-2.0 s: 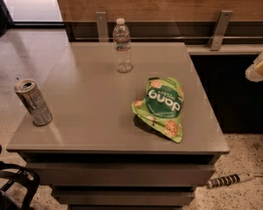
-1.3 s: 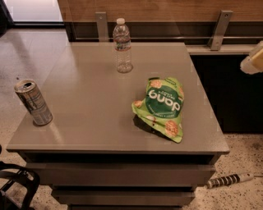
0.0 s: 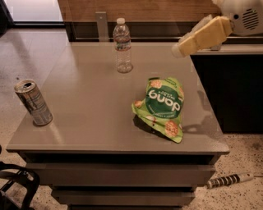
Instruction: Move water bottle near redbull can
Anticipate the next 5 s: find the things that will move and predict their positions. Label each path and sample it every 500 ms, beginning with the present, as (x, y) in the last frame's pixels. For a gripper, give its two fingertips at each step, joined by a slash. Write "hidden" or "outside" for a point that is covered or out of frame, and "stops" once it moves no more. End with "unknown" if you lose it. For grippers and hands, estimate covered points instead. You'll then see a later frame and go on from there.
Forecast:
robot gripper: (175, 52)/(214, 0) (171, 48)/(205, 3) (165, 47)/(199, 6) (159, 46)/(192, 11) (150, 48)/(180, 19) (140, 51)/(166, 26) (132, 52)/(157, 29) (130, 47)/(151, 23) (125, 46)/(146, 21) (120, 46)/(142, 22) (114, 48)/(136, 25)

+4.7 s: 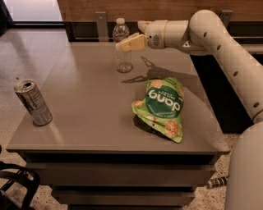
clear plastic water bottle: (122, 48) (122, 48) (122, 48) (122, 48) (120, 48) (119, 49) (118, 46) (116, 43) (109, 44) (97, 55) (84, 68)
robot gripper: (118, 47)/(139, 23) (113, 49)/(134, 26) (110, 47)/(127, 31) (110, 45)/(120, 34) (110, 43)/(116, 35) (109, 43)/(115, 35) (107, 41)/(114, 32) (104, 39)/(112, 30) (97, 40)/(106, 30) (82, 50)/(93, 39) (68, 65)/(80, 51)

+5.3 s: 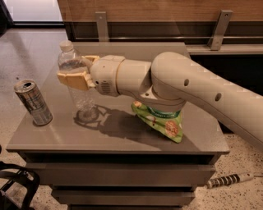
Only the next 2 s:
clear plastic water bottle: (76, 78) (70, 91) (66, 98) (65, 99) (63, 100)
robot gripper: (59, 75)/(72, 60) (51, 89)/(65, 73) (47, 96)/(61, 79) (46, 99)/(60, 81) (44, 99)/(58, 81)

